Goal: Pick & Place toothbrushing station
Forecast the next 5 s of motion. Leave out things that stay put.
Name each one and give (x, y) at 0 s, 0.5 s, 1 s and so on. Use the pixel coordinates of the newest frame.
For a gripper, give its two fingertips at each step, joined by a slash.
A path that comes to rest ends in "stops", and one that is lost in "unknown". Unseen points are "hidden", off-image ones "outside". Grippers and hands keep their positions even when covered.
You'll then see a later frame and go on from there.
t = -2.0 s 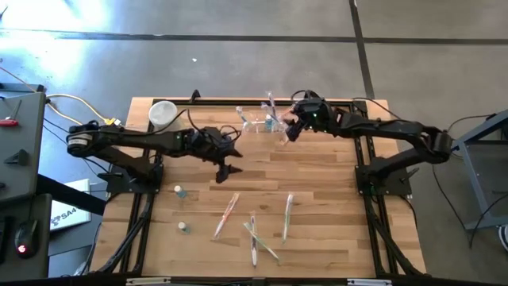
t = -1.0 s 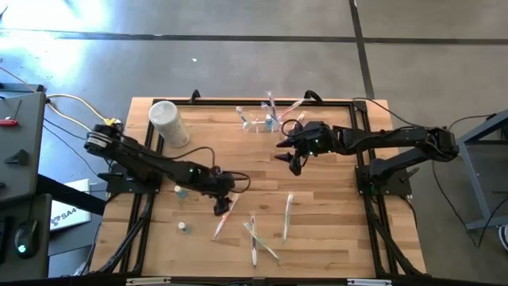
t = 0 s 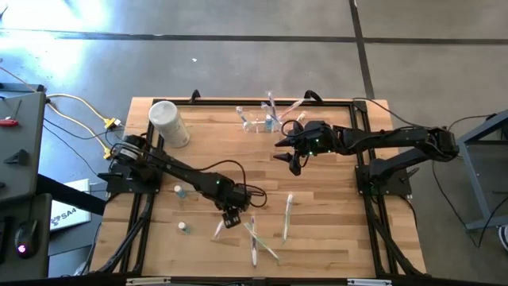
orange and white toothbrush: (227, 215) (226, 212) (227, 205) (229, 189) (238, 158) (246, 136) (250, 119) (250, 115) stops
robot's left gripper: (229, 205)/(232, 215) (228, 208)/(230, 214) (230, 203)/(230, 204) (230, 190)/(230, 190) (241, 151)/(241, 151) (248, 129)/(248, 129) (251, 115)/(251, 115) (250, 102)/(250, 102) (251, 103)/(251, 103) (253, 109)/(253, 109) (253, 111)/(253, 112)
robot's right gripper: (273, 156)/(275, 146) (273, 160)/(274, 150) (274, 162)/(276, 153) (281, 166)/(282, 163) (298, 162)/(298, 162) (300, 165)/(300, 165) stops

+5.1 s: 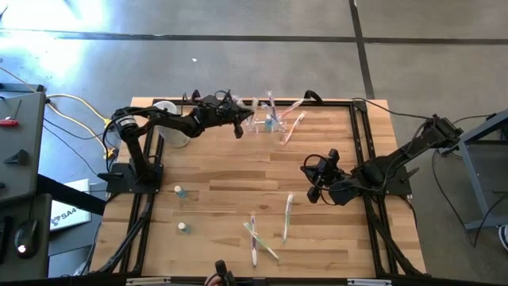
robot's left gripper: (253, 111)/(254, 112) (252, 107)/(255, 115) (250, 104)/(253, 114) (234, 136)/(235, 148) (186, 161)/(197, 167) (171, 181)/(182, 187) (174, 185)/(185, 190) (175, 183)/(185, 189) (169, 184)/(180, 189) (176, 185)/(186, 189) (170, 186)/(182, 189)

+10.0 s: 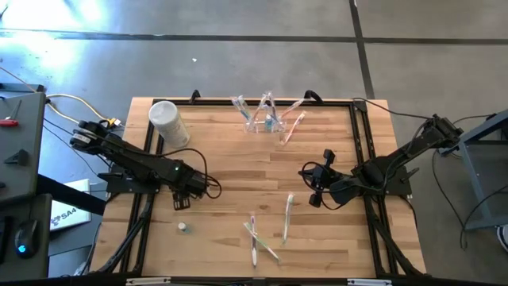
robot's left gripper: (182, 185)/(183, 192) (185, 189)/(186, 193) (201, 173)/(201, 177) (234, 138)/(233, 142) (255, 124)/(253, 127) (253, 129)/(252, 133) (253, 182)/(249, 185) (254, 213)/(250, 214) (262, 232)/(257, 231) (271, 231)/(266, 230) (278, 225)/(274, 223)
robot's right gripper: (298, 173)/(298, 172) (298, 173)/(298, 172) (298, 176)/(298, 175) (301, 185)/(301, 185) (304, 185)/(304, 185) (305, 183)/(305, 183) (305, 189)/(305, 189) (293, 213)/(292, 201) (278, 228)/(272, 216) (281, 240)/(270, 230) (282, 241)/(273, 233)

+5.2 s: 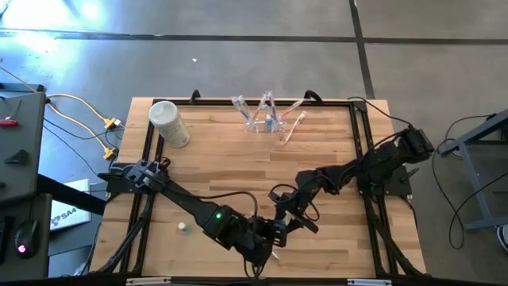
small blue bottle with white cap: (277, 226) (277, 227) (275, 223) (277, 205) (288, 195) (289, 193) (284, 191) (277, 189) (271, 188) stops
robot's left gripper: (279, 222)/(275, 221) (279, 221)/(275, 220) (289, 206)/(275, 209) (264, 188)/(255, 206) (261, 179)/(252, 198) (244, 166)/(238, 186) (251, 183)/(243, 202) (269, 180)/(263, 200) (274, 184)/(268, 203) (274, 186)/(270, 198) (275, 186)/(272, 197)
robot's right gripper: (281, 240)/(274, 234) (278, 237)/(275, 234) (278, 236)/(275, 233) (274, 208)/(273, 203) (281, 193)/(281, 189) (283, 197)/(284, 193) (273, 188)/(274, 183) (266, 191)/(267, 187) stops

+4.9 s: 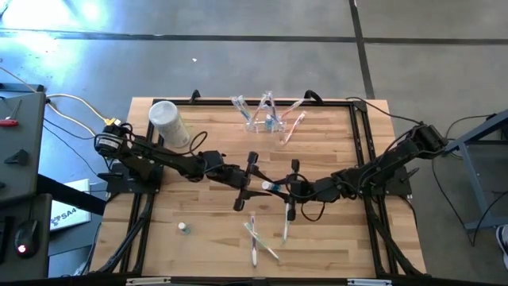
small blue bottle with white cap: (271, 186) (270, 185) (269, 186) (267, 186) (265, 186) (264, 187) (264, 186) (265, 186) (271, 175) (278, 162) (282, 154)
robot's left gripper: (275, 186)/(272, 197) (276, 184)/(274, 191) (275, 185)/(274, 190) (267, 186)/(266, 190) (268, 187)/(267, 190) (268, 186)/(267, 190) (270, 186)/(269, 190) (270, 186)/(269, 190) (269, 182)/(266, 194) (256, 172)/(253, 190) (247, 164)/(245, 182)
robot's right gripper: (266, 189)/(266, 184) (266, 188)/(266, 184) (266, 191)/(268, 178) (274, 200)/(276, 182) (266, 195)/(267, 179) (261, 197)/(260, 181) (261, 191)/(260, 185) (260, 189)/(260, 183) (261, 186)/(261, 181) (277, 173)/(279, 168) (271, 146)/(272, 141)

